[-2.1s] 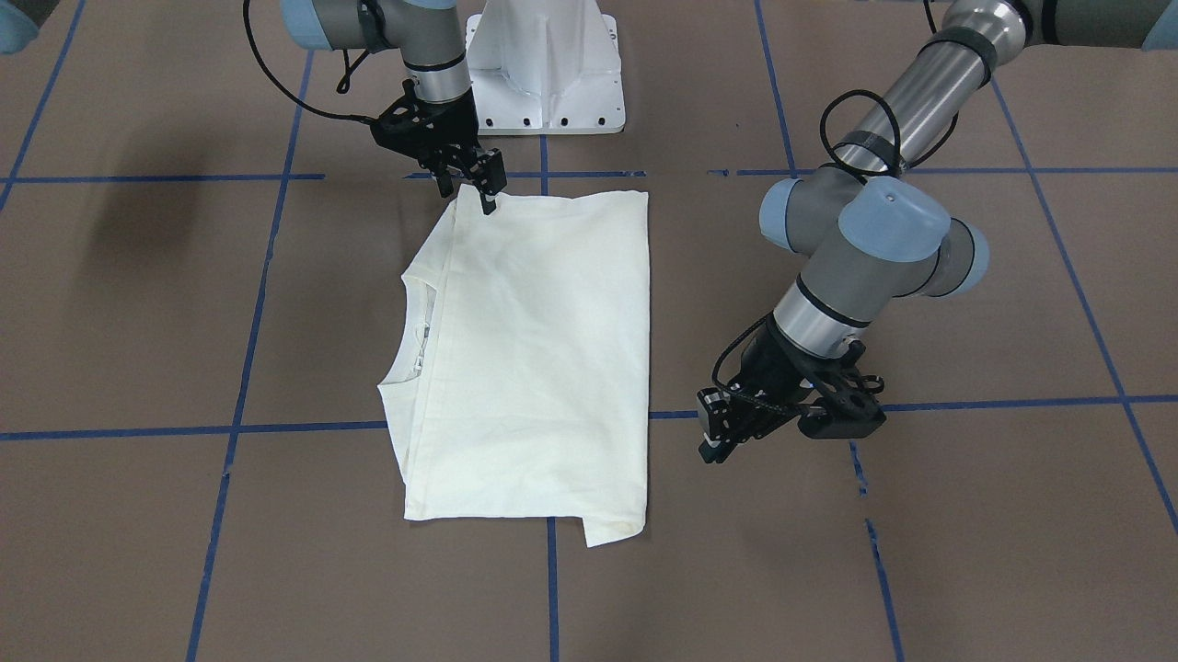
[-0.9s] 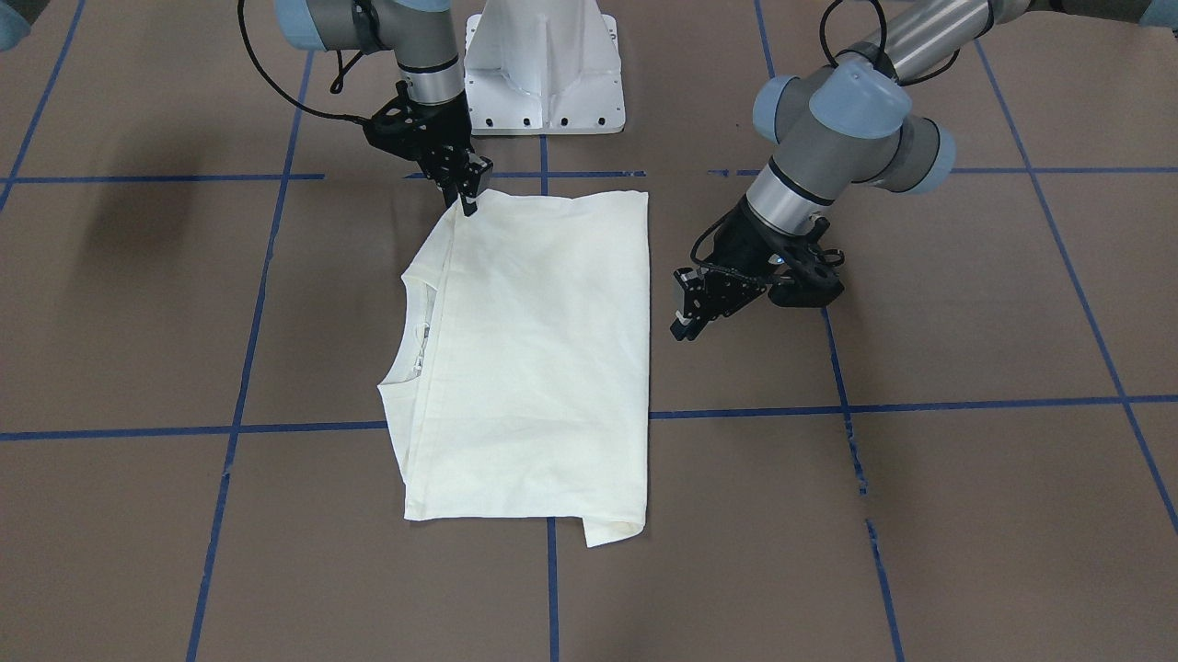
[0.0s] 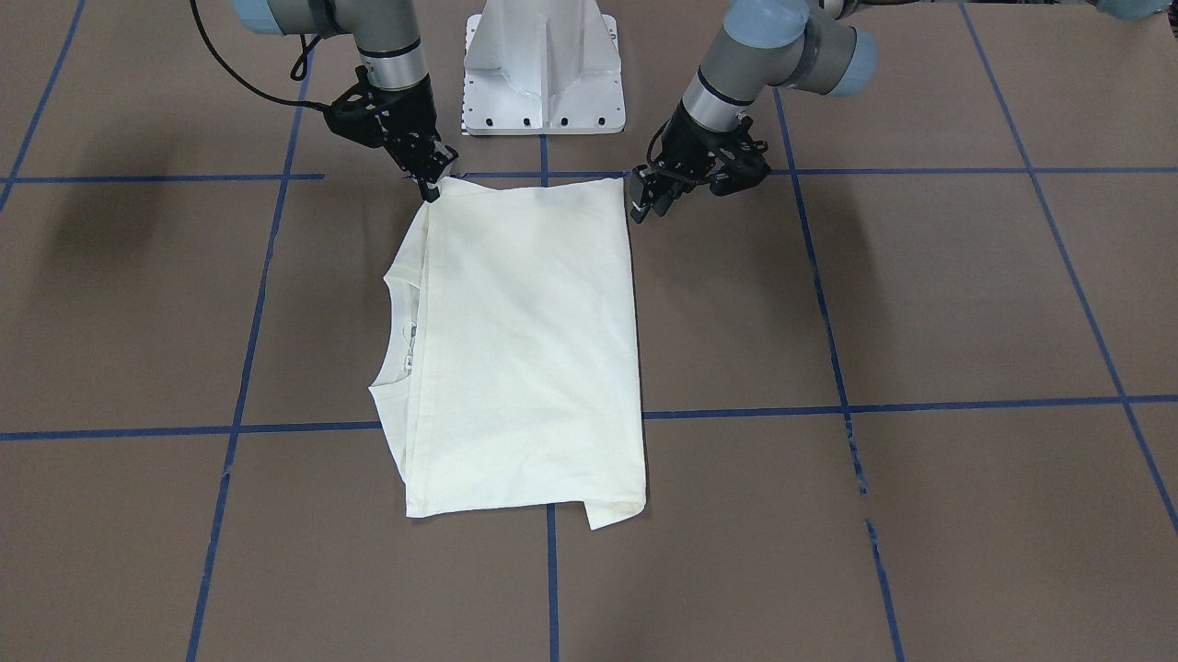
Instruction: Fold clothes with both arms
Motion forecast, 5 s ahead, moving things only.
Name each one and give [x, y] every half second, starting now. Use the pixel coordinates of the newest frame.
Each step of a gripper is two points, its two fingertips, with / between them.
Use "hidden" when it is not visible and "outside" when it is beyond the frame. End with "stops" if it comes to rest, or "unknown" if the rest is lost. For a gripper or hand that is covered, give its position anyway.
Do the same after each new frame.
white T-shirt: [517, 351] [517, 350] [517, 349] [517, 349] [516, 327] [512, 253] [519, 285] [527, 323] [528, 330] stops
robot's left gripper: [653, 217]/[634, 223] [634, 178]/[611, 186] [622, 183]/[601, 190] [610, 191]/[607, 192] [591, 143]/[589, 143] [577, 68]/[575, 68] [603, 195]/[602, 195] [639, 329]/[638, 330] [656, 373]/[648, 374] [683, 370]/[662, 372] [633, 331]/[632, 331]
robot's right gripper: [433, 202]/[432, 202] [430, 202]/[429, 201] [430, 202]/[429, 202] [431, 202]/[430, 201] [431, 180]/[429, 180] [404, 126]/[403, 126] [425, 236]/[424, 236] [416, 325]/[414, 324] [421, 370]/[420, 370] stops

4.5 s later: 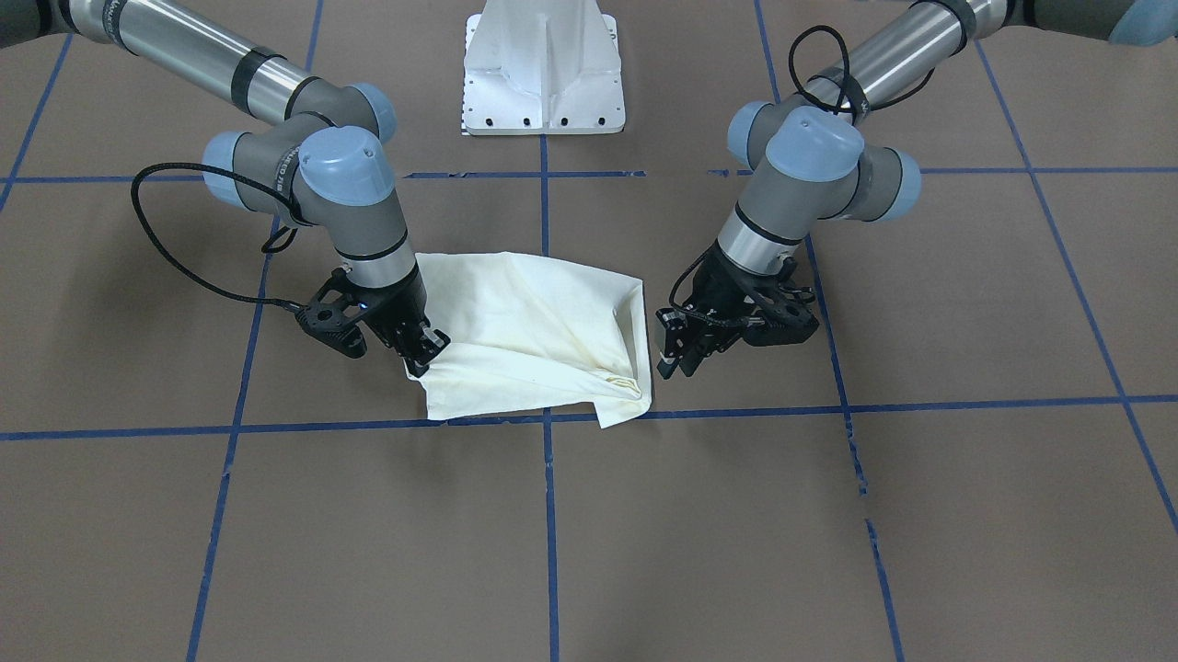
white T-shirt: [530, 338] [530, 338] [529, 337] [526, 331] [523, 323] [518, 319] [511, 320] stops
robot's left gripper: [679, 368]/[663, 369] [630, 328]/[630, 328] [608, 293]/[607, 293] [608, 251]/[608, 251] [591, 221]/[590, 221] [591, 199]/[591, 199] [603, 213]/[602, 213] [578, 250]/[578, 249] [577, 248]/[577, 248] [586, 239]/[586, 239] [608, 225]/[607, 225]
robot's right gripper: [421, 374]/[419, 373] [420, 375]/[418, 374] [421, 375]/[419, 374] [421, 375]/[419, 374] [423, 374]/[421, 373] [419, 387]/[410, 383] [384, 409]/[335, 392] [377, 410]/[316, 390] stops

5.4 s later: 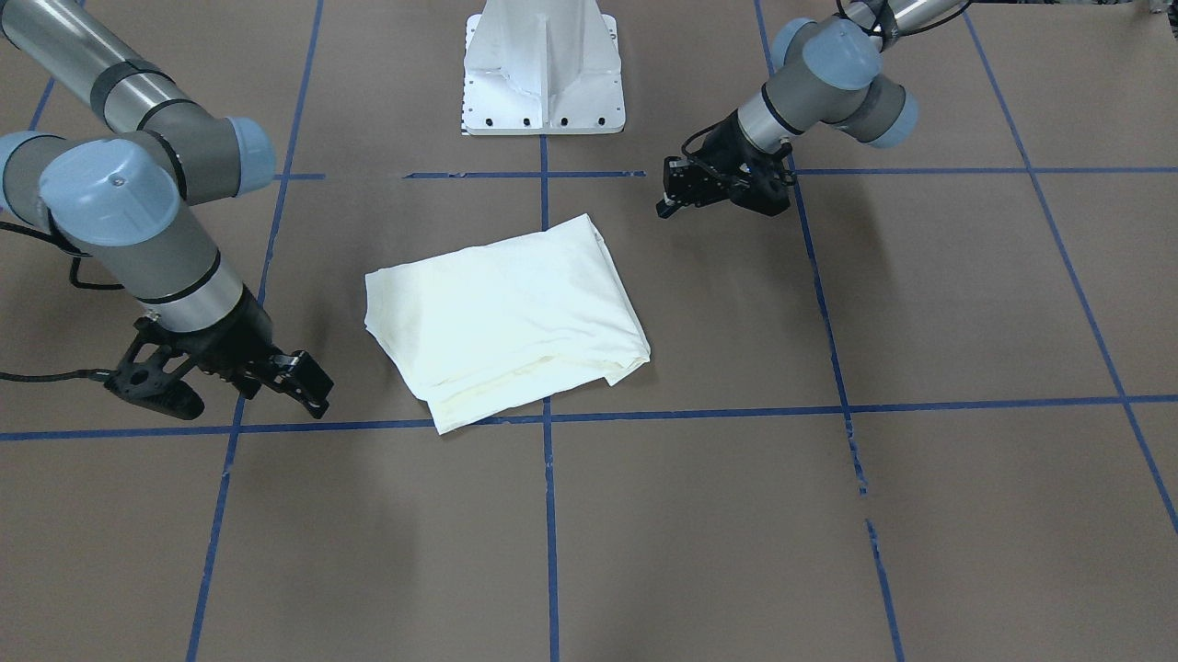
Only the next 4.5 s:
robot's left gripper: [661, 218]/[661, 218] [841, 274]/[841, 274] [1130, 316]/[1129, 315] outside outside outside outside stops
robot's right gripper: [318, 413]/[255, 396] [75, 423]/outside outside outside outside outside outside outside outside outside

